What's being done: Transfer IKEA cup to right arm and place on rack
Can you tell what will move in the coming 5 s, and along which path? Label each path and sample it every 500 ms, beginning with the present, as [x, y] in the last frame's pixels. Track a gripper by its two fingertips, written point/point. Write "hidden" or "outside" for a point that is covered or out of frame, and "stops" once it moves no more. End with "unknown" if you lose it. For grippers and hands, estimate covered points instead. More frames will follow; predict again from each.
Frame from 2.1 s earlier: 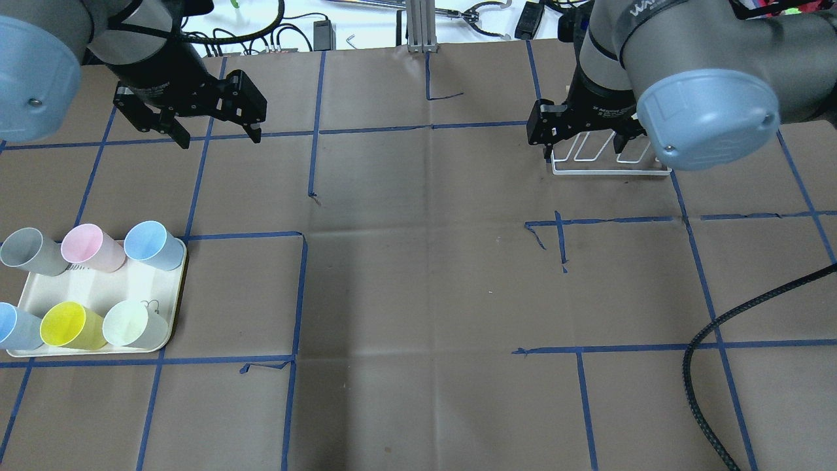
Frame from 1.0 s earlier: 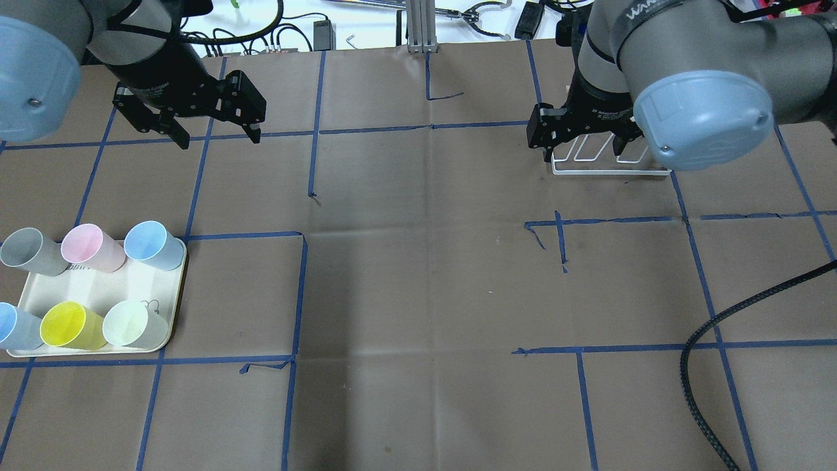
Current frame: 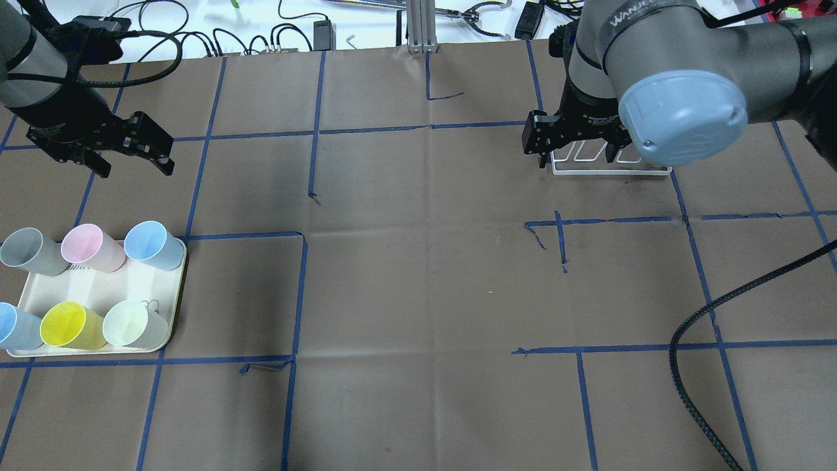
light blue cup: [154, 245] [154, 245] [154, 245] [154, 245] [154, 245] [154, 245] [153, 244] [137, 235] [116, 187] [139, 103] [234, 41]
robot's left gripper: [109, 173]/[168, 171] [84, 200]/[137, 200] [110, 214]/[159, 214] [136, 235]/[181, 235] [147, 250]/[192, 250] [145, 248]/[190, 248] [154, 245]/[180, 246] [152, 234]/[153, 234] [116, 180]/[118, 180] [150, 95]/[151, 95] [235, 24]/[236, 24]
robot's right gripper: [543, 163]/[604, 158] [535, 112]/[595, 120] [534, 53]/[588, 80] [485, 72]/[532, 109] [459, 81]/[494, 132] [458, 92]/[489, 144] [461, 73]/[490, 123] [461, 62]/[488, 114] [462, 74]/[476, 135] [458, 78]/[469, 140] [463, 72]/[468, 137]

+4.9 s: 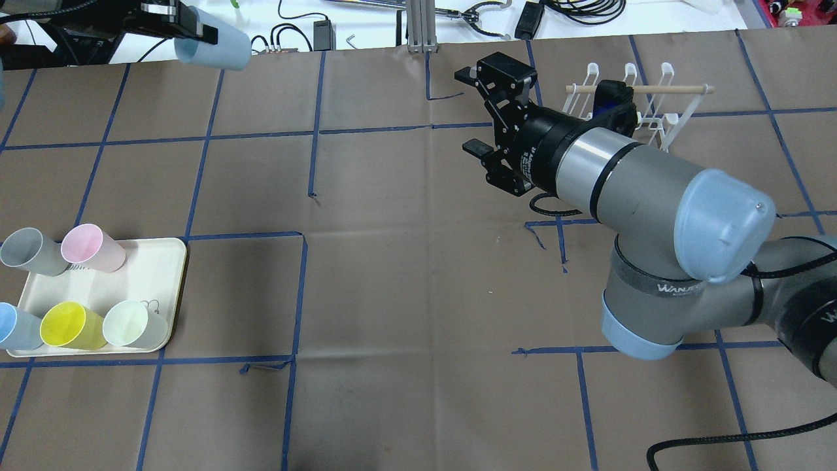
light blue cup: [213, 42] [295, 37] [363, 57] [395, 87] [402, 96] stops
robot's left gripper: [216, 36]/[217, 36] [300, 27]/[301, 27] [362, 70]/[362, 71] [398, 104]/[399, 104] [402, 113]/[403, 114] stops
robot's right gripper: [462, 75]/[467, 139] [465, 72]/[469, 136] [461, 78]/[466, 141] [461, 74]/[463, 136] [456, 74]/[456, 135] [440, 61]/[441, 123] [428, 56]/[430, 117] [421, 61]/[423, 121] [416, 61]/[419, 121] [411, 69]/[414, 123] [408, 74]/[411, 117]

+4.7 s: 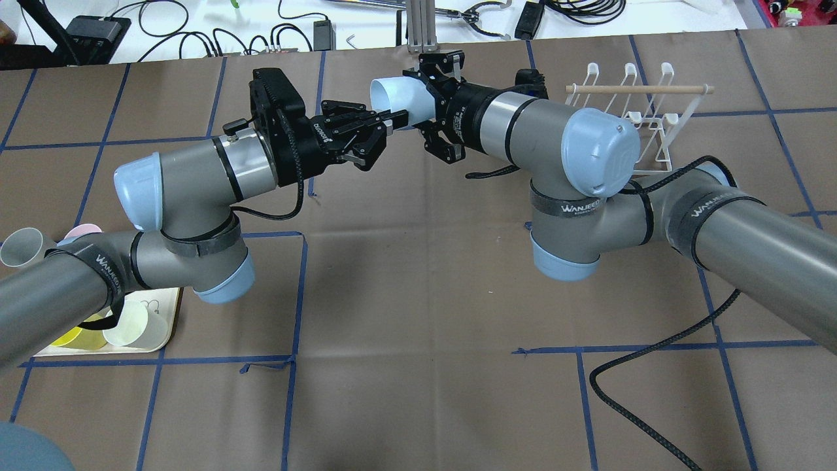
light blue cup: [405, 101] [406, 100] [410, 97] [426, 86] [448, 75] [502, 59] [555, 42] [583, 31] [609, 34] [604, 50] [592, 72]
robot's left gripper: [406, 114]/[407, 115] [403, 108]/[404, 109] [385, 95]/[407, 116] [338, 79]/[373, 108] [280, 59]/[316, 73] [244, 61]/[291, 58] [217, 112]/[275, 110] [198, 138]/[261, 136] stops
robot's right gripper: [409, 73]/[411, 118] [408, 73]/[411, 116] [408, 73]/[411, 116] [410, 67]/[413, 110] [451, 42]/[460, 82] [499, 28]/[521, 54] [541, 17]/[575, 24] outside [597, 9]/[631, 9] [591, 25]/[625, 25] [581, 43]/[614, 43]

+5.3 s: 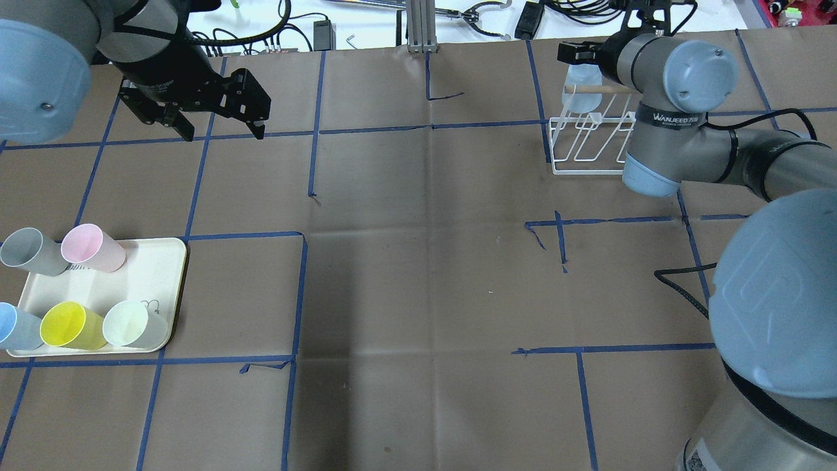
robot's left gripper: [195, 136]/[259, 134] [195, 135]/[259, 133] [195, 135]/[259, 133] [194, 136]/[259, 134] [191, 140]/[256, 138] [190, 141]/[255, 139] [191, 141]/[256, 139] [185, 147]/[250, 146] [101, 214]/[166, 212] [58, 306]/[119, 301] [94, 335]/[149, 330]
robot's right gripper: [569, 45]/[606, 45] [565, 46]/[610, 45] [565, 44]/[611, 43] [575, 10]/[624, 10] outside outside outside/[614, 10] [506, 20]/[539, 60] [475, 40]/[495, 93] [459, 59]/[468, 118] [459, 60]/[467, 119]

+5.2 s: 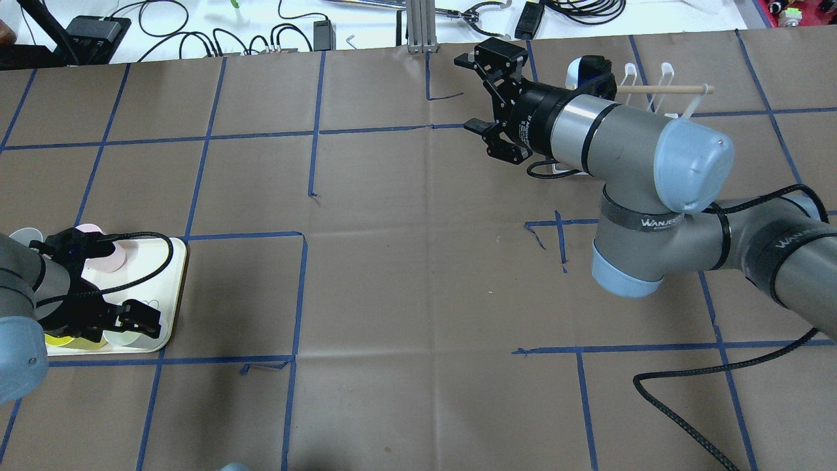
white cup: [135, 324] [135, 324] [135, 324] [128, 320] [101, 299] [93, 206] [130, 97] [242, 31] [317, 50] [363, 67] [374, 70]
robot's left gripper: [103, 335]/[157, 331] [119, 325]/[169, 321] [134, 325]/[180, 322] [137, 328]/[153, 328] [120, 301]/[122, 301] [77, 211]/[79, 211] [137, 91]/[138, 91] [243, 28]/[244, 28] [321, 67]/[322, 67] [369, 81]/[370, 82] [377, 90]/[378, 91]

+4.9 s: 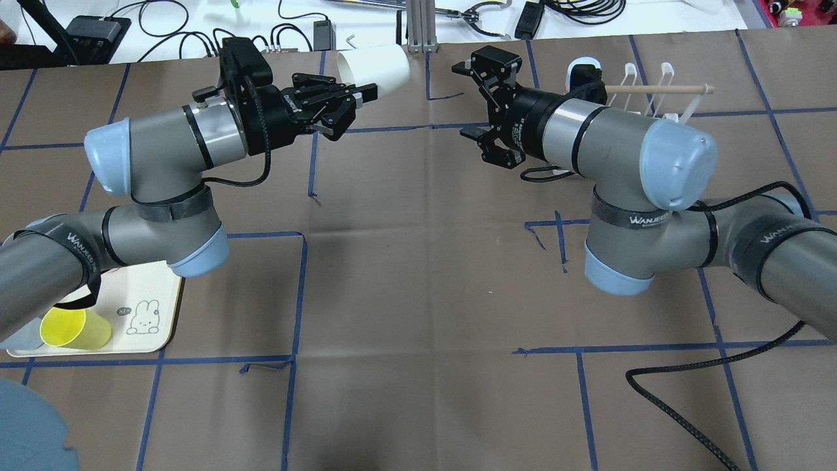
robot's left gripper: [376, 88]/[377, 89] [377, 91]/[378, 92] [378, 91]/[379, 92] [378, 91]/[379, 92] [378, 91]/[379, 92] [378, 90]/[379, 91] [378, 89]/[379, 90] [378, 89]/[379, 90] [375, 84]/[379, 89] [356, 72]/[381, 99] [304, 62]/[335, 89]
robot's right gripper: [457, 69]/[464, 127] [437, 63]/[445, 122] [412, 49]/[421, 108] [398, 37]/[407, 97] [384, 33]/[394, 92] [378, 35]/[388, 94] [377, 34]/[388, 94] [375, 42]/[383, 85] [374, 42]/[381, 83] [373, 42]/[381, 84] [379, 37]/[386, 79]

